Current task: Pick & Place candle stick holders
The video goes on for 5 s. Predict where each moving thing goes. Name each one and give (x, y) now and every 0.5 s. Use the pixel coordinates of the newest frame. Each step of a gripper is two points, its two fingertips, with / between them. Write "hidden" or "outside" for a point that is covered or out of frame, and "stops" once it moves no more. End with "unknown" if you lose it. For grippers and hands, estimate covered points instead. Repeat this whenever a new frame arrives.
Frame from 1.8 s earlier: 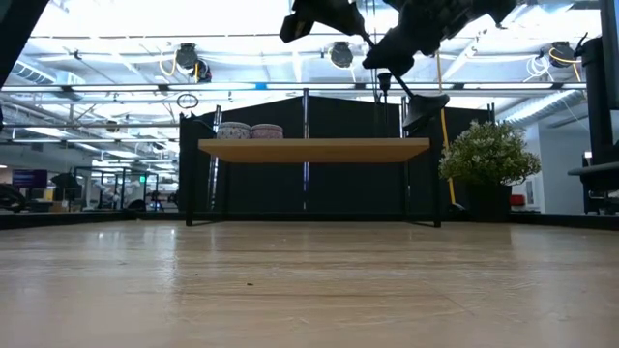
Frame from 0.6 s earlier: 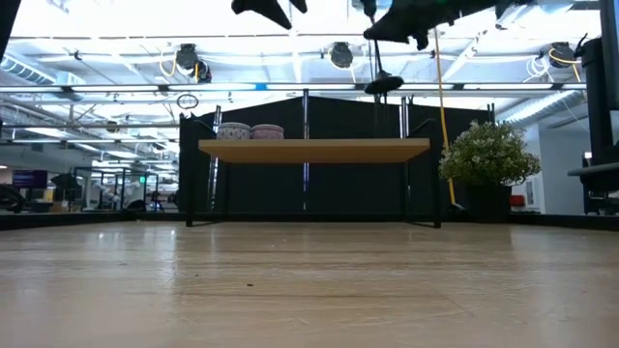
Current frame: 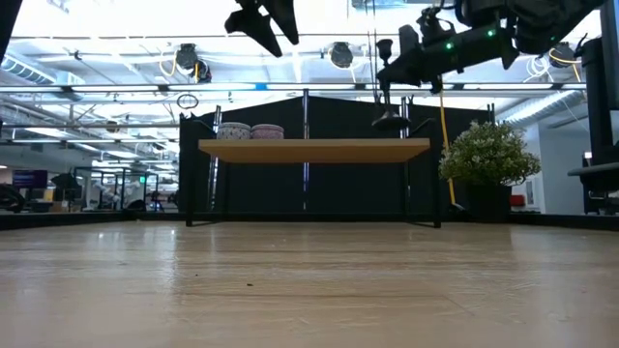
black candlestick holder: (389, 85) (393, 93) (399, 97) stops
robot's left gripper: (282, 56)/(298, 44) (283, 58)/(298, 46) (283, 58)/(298, 46) (283, 58)/(298, 45) (284, 55)/(299, 43) (300, 48)/(312, 35) (290, 66)/(304, 43) (277, 54)/(291, 23) (274, 35)/outside outside outside
robot's right gripper: (379, 76)/(379, 76) (382, 86)/(383, 87) (382, 87)/(385, 89) (380, 78)/(389, 85) (398, 73)/(408, 83) (447, 36)/(445, 57) outside outside outside outside outside

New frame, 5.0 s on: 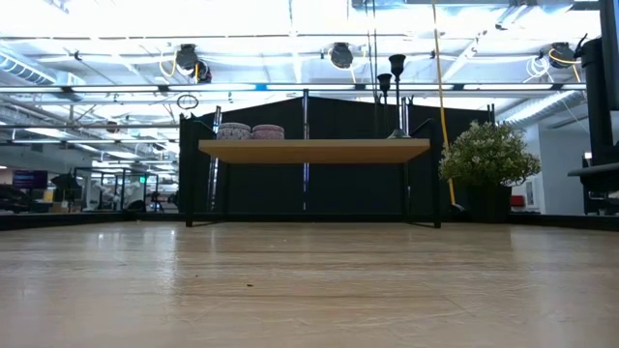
black candlestick holder: hidden hidden hidden hidden hidden hidden (532, 6) (424, 9) (349, 17) (326, 26) (323, 35)
robot's left gripper: outside outside outside outside outside outside outside outside outside (391, 3)/outside (376, 27)/outside

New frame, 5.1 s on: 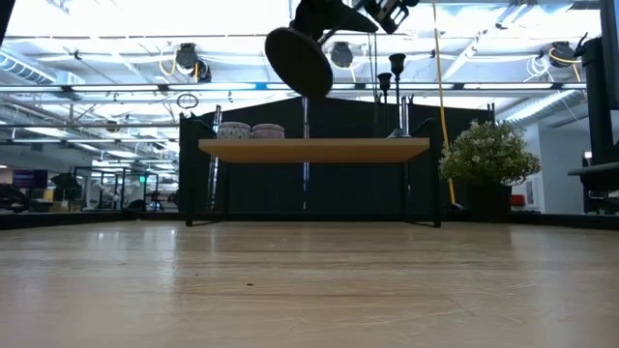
black candlestick holder: (326, 40) (346, 58) (351, 49) (341, 45) (331, 41) (335, 41) (344, 41) (350, 47) (354, 58) (348, 46) (359, 89)
robot's left gripper: (376, 28)/outside (383, 8)/(385, 2) (377, 16)/(380, 8) (375, 26)/outside (390, 39)/(401, 2) (387, 37)/(397, 4) (396, 12)/(397, 9) (372, 53)/(373, 52) (371, 39)/(372, 38) (354, 31)/(354, 31) (363, 69)/(364, 68)
robot's right gripper: outside outside outside outside outside outside outside (406, 3)/(393, 22) outside/(441, 13) outside outside

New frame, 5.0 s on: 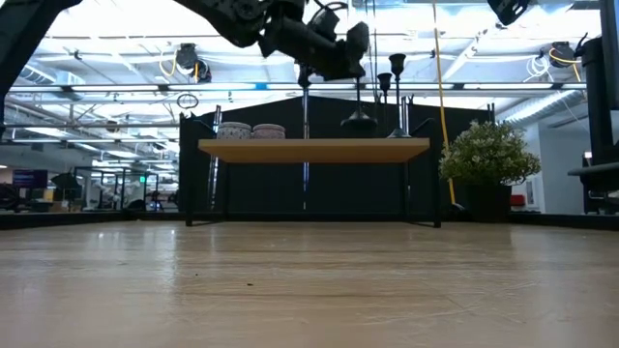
black candlestick holder: (359, 89) (362, 100) stops
robot's left gripper: (363, 69)/(364, 68) (366, 90)/(367, 90) (363, 93)/(364, 93) (364, 96)/(364, 95) (365, 95)/(366, 95) (362, 102)/(366, 100) (357, 106)/(371, 99) (337, 98)/(356, 91) (273, 76)/(290, 64) (264, 37)/(271, 4) (178, 22)/outside
robot's right gripper: outside outside (474, 1)/(474, 1) (471, 0)/(471, 0) (466, 6)/(466, 6) (466, 6)/(466, 6) (467, 6)/(467, 6) (467, 6)/(467, 6) (490, 23)/(490, 23) (498, 32)/(498, 32) (526, 41)/(526, 41)

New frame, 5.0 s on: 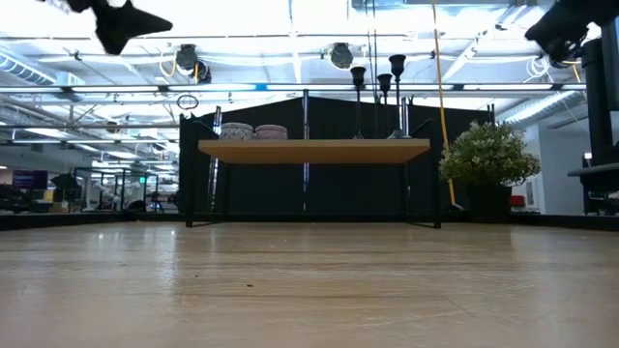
robot's left gripper: (178, 22)/outside (165, 44)/(148, 3) (160, 33)/outside (176, 72)/(169, 42) (155, 73)/(138, 44) (156, 95)/(140, 66) stops
robot's right gripper: (526, 41)/(526, 41) (531, 55)/(531, 55) (523, 43)/(523, 43) (508, 63)/(508, 63) (495, 63)/(495, 63) (478, 119)/(478, 119) stops

